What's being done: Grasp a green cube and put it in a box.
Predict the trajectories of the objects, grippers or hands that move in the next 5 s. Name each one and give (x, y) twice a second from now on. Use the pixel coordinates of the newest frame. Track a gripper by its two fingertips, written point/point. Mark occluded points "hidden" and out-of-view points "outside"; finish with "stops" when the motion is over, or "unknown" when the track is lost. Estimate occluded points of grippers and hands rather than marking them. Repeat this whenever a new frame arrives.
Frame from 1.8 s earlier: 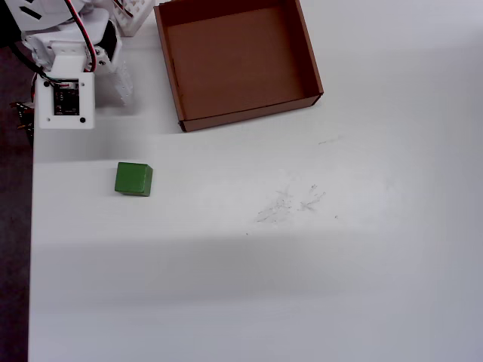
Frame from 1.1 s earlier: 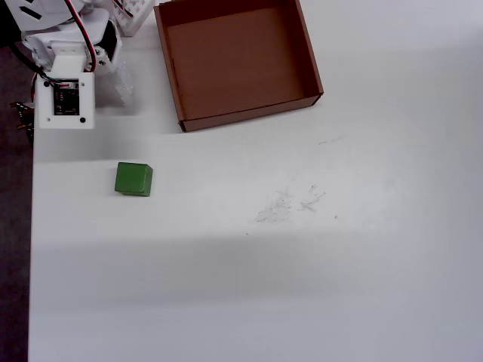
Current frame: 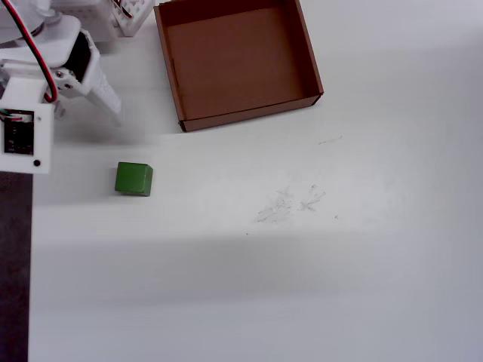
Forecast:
green cube: (134, 179) (134, 179) (134, 179) (134, 179) (133, 179) (130, 173) (159, 130) (205, 83) (221, 61) stops
white robot gripper: (121, 125)/(59, 118) (141, 153)/(77, 145) (161, 181)/(96, 172) (162, 190)/(109, 183) (152, 186)/(114, 182) (149, 179)/(111, 175) (179, 131)/(140, 134) (224, 81)/(186, 92) (239, 55)/(205, 71) (245, 50)/(207, 68) (250, 49)/(200, 71)

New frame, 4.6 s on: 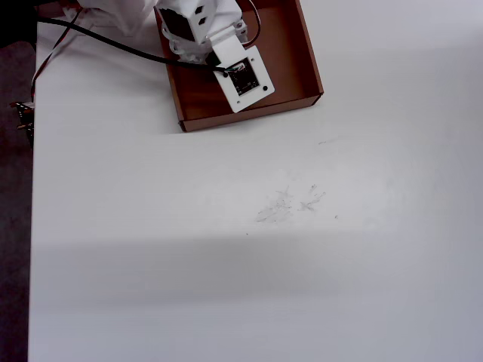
white robot gripper: (246, 51)/(206, 69) (251, 49)/(198, 72) (207, 90)/(145, 98) (131, 112)/(102, 110) stops

